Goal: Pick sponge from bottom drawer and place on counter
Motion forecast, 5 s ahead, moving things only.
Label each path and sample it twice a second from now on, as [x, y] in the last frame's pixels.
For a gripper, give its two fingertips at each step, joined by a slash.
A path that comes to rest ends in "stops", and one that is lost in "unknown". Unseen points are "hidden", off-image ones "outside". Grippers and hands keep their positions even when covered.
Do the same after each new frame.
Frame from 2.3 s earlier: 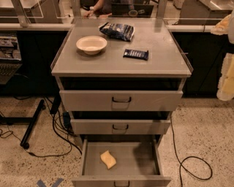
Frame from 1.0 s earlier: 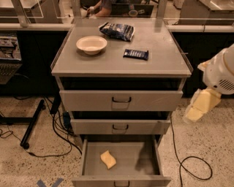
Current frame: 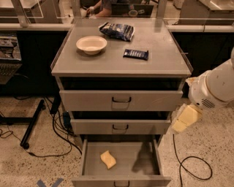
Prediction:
robot gripper: [173, 132]/[174, 119] [161, 146]/[163, 135] [145, 162]/[148, 153] [133, 171]/[136, 162] [127, 175]/[130, 165] [125, 178]/[127, 169] [121, 176]/[124, 168] [118, 174]/[122, 167] [120, 173]/[123, 166] [122, 173]/[125, 166] [120, 172]/[123, 165]

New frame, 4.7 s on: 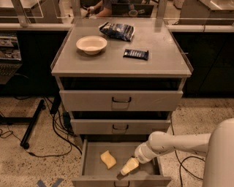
robot gripper: [122, 173]/[125, 166] [119, 169]/[122, 163] [115, 162]/[118, 157] [114, 159]/[117, 155] [113, 159]/[116, 154] [110, 159]/[113, 154] [109, 158]/[112, 153] [106, 158]/[109, 153] [104, 159]/[107, 154] [102, 161]/[105, 156] [99, 163]/[103, 157]

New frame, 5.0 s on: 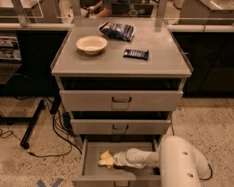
yellow sponge: [108, 160] [108, 160] [108, 160] [108, 160] [107, 160] [104, 161] [102, 162] [101, 161] [101, 160] [104, 158] [106, 154]
robot gripper: [99, 163]/[103, 157] [98, 164]/[103, 157] [97, 165]/[103, 158] [96, 168]/[103, 159] [98, 168]/[104, 160] [101, 167]/[104, 161] [105, 165]/[105, 163] [105, 164]/[105, 161] [105, 163]/[105, 160] [109, 160]/[109, 157] [112, 156]/[112, 152]

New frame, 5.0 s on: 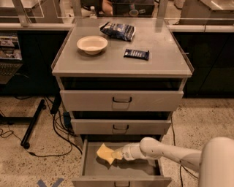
yellow sponge: [106, 154] [104, 147] [102, 140] [102, 138] [102, 135] [98, 125] [95, 114] [95, 102] [96, 93] [98, 78] [99, 54]
robot gripper: [112, 156]/[112, 152] [110, 148]/[111, 144] [109, 141]/[110, 136] [109, 139]/[110, 135] [109, 136]/[110, 131] [106, 125]/[107, 119] [103, 114]/[105, 108] [104, 101]/[106, 95] [105, 92]/[107, 86] [106, 78]/[109, 72] [108, 55]/[112, 49]

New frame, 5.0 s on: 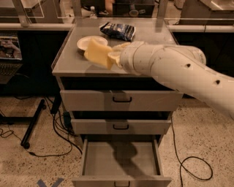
yellow sponge: [99, 54] [106, 40] [115, 39] [122, 43] [121, 45] [120, 47] [120, 50] [119, 53] [118, 53] [119, 55] [121, 60]
robot gripper: [108, 55]/[112, 49] [114, 43]/[117, 38] [123, 43]/[125, 39] [129, 47]/[130, 44] [127, 50]/[129, 46] [127, 51]/[129, 47] [126, 54]/[128, 50] [126, 56]/[127, 52] [125, 56]/[127, 52] [120, 59]/[128, 51] [110, 65]/[129, 50]

